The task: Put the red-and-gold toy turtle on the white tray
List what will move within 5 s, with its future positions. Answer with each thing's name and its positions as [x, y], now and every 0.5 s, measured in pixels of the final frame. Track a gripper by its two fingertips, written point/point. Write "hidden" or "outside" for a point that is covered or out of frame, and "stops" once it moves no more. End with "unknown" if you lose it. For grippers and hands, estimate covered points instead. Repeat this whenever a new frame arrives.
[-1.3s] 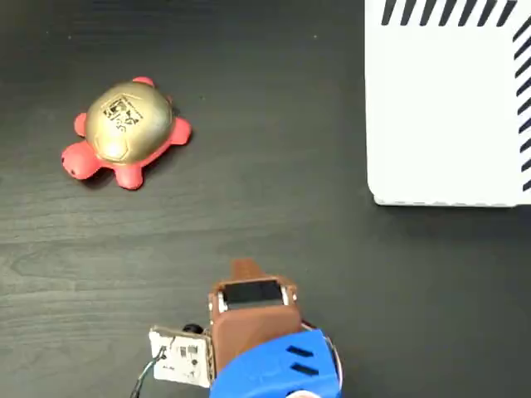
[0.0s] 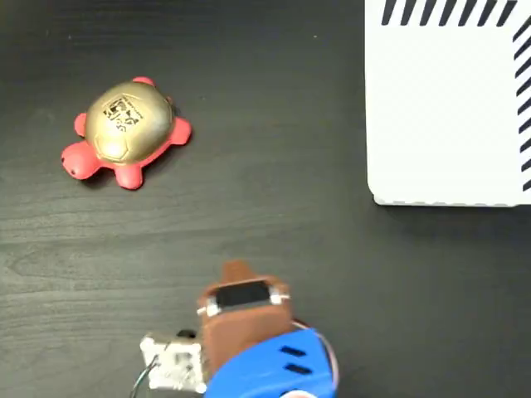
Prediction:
red-and-gold toy turtle: [127, 133] [127, 133] [127, 133] [127, 133] [127, 133] [127, 133] [128, 133] [130, 133] [132, 132] [155, 123] [256, 79]
robot gripper: [237, 272]/[235, 262] [207, 229]/[199, 204] [176, 186]/[163, 145] [151, 157]/[133, 99] [144, 156]/[120, 82] [147, 155]/[123, 82] [146, 154]/[123, 86] [145, 154]/[123, 90] [145, 153]/[124, 92] [166, 143]/[148, 82] [265, 104]/[260, 47]

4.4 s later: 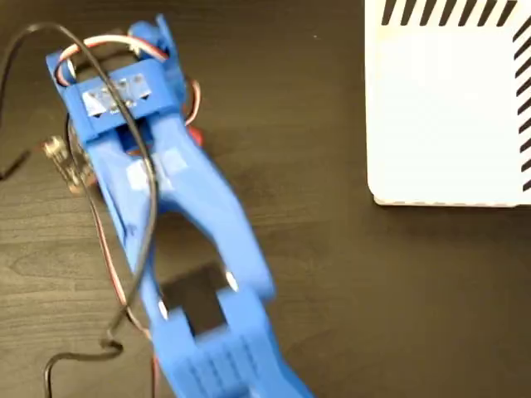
red-and-gold toy turtle: [134, 132] [236, 88] [337, 43] [409, 28] [433, 42] [442, 54] [448, 65] [451, 73] stops
robot gripper: [146, 151]/[126, 90] [246, 112]/[238, 54] [345, 72]/[349, 19] [415, 57]/[429, 0] [438, 70]/[455, 5] [447, 82]/[465, 16] [453, 92]/[473, 26] [447, 99]/[469, 22] [361, 105]/[374, 51] [274, 111]/[279, 80] [224, 171]/[223, 157]

